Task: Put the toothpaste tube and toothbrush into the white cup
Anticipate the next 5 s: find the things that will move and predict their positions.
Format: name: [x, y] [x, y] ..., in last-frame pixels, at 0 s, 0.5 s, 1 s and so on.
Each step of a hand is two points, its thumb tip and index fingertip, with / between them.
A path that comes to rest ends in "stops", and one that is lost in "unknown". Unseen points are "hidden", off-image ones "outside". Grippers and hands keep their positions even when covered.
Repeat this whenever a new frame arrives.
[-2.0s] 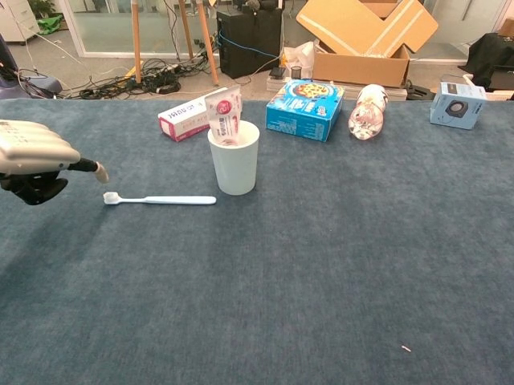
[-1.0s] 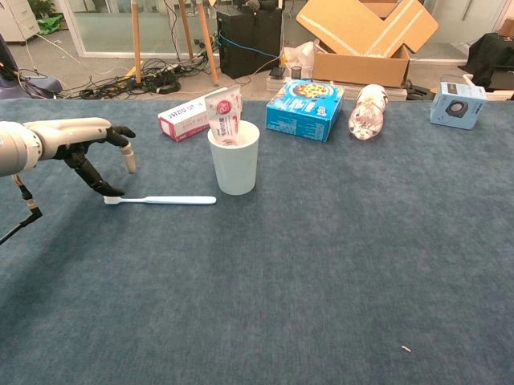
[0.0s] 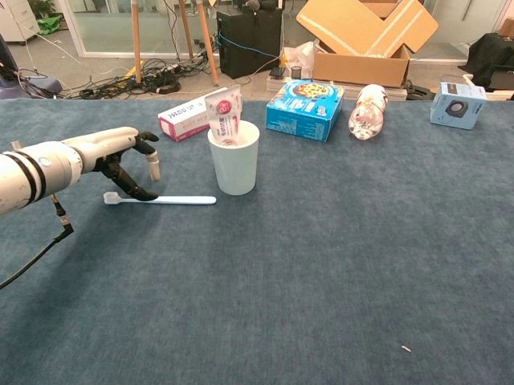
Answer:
light blue toothbrush: [160, 200] [160, 200] [160, 200] [155, 199] [142, 198] [114, 198] [80, 193] [65, 202] [70, 225] [63, 167] [70, 102]
five-fingered robot hand: [156, 197]/[156, 178] [163, 202]/[160, 186] [162, 204]/[156, 191] [156, 204]/[150, 192] [146, 202]/[139, 192] [120, 203]/[113, 194] [88, 197]/[79, 190] [72, 206]/[63, 198] [75, 229]/[68, 221] [67, 171]/[60, 164] [74, 107]/[66, 99]

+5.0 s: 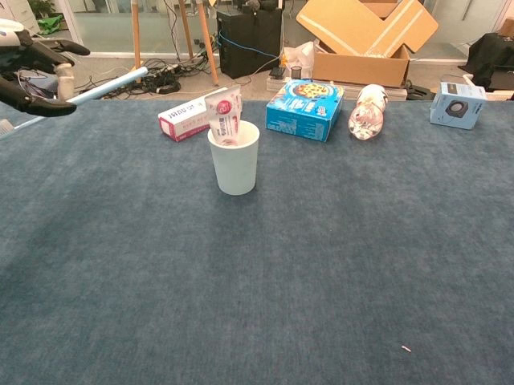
light blue toothbrush: [70, 102] [96, 86] [130, 81] [156, 79] [177, 82] [193, 84] [203, 88] [209, 102] [221, 119] [231, 128] [233, 128]
five-fingered robot hand: [74, 107]/[66, 99] [101, 93]/[95, 81] [133, 88]/[129, 76] [155, 87]/[152, 71] [177, 90]/[177, 75] [187, 88]/[190, 74] [196, 90]/[200, 77] [199, 100]/[211, 86] [206, 105]/[244, 89] [211, 103]/[256, 86] [194, 86]/[246, 57]

